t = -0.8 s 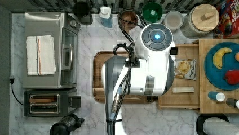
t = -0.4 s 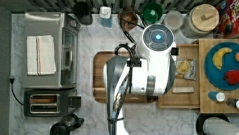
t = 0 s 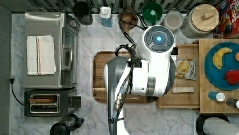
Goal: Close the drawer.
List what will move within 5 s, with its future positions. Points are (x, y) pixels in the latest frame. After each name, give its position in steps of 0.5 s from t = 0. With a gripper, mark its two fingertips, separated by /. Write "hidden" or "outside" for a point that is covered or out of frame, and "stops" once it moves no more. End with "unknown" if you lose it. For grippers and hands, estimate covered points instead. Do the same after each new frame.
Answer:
wooden drawer with black handle: (179, 76) (179, 76) (179, 76) (179, 76) (179, 76) (179, 76) (181, 76) (183, 76) (185, 76) (193, 76) (205, 76)
bag of potato chips: (179, 69) (179, 69) (179, 69) (179, 69) (179, 69) (179, 69) (181, 69) (183, 69) (185, 69) (193, 69) (205, 69)
pale wrapped snack bar: (183, 90) (183, 90) (183, 90) (183, 90) (183, 90) (183, 90) (185, 90) (187, 90) (189, 90) hidden hidden
gripper: (145, 64)/(138, 58) (143, 74)/(127, 65) (132, 81)/(121, 77) (126, 75)/(123, 74) (128, 70)/(125, 70) (129, 70)/(126, 70) (135, 72)/(132, 72) (143, 77)/(140, 77) (150, 76)/(147, 76) (160, 76)/(158, 76) (172, 74)/(169, 74)

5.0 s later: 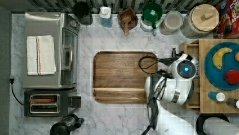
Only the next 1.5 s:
wooden drawer with black handle: (205, 76) (215, 76) (217, 76) (217, 76)
gripper: (172, 74)/(169, 74) (185, 74)/(182, 74) stops

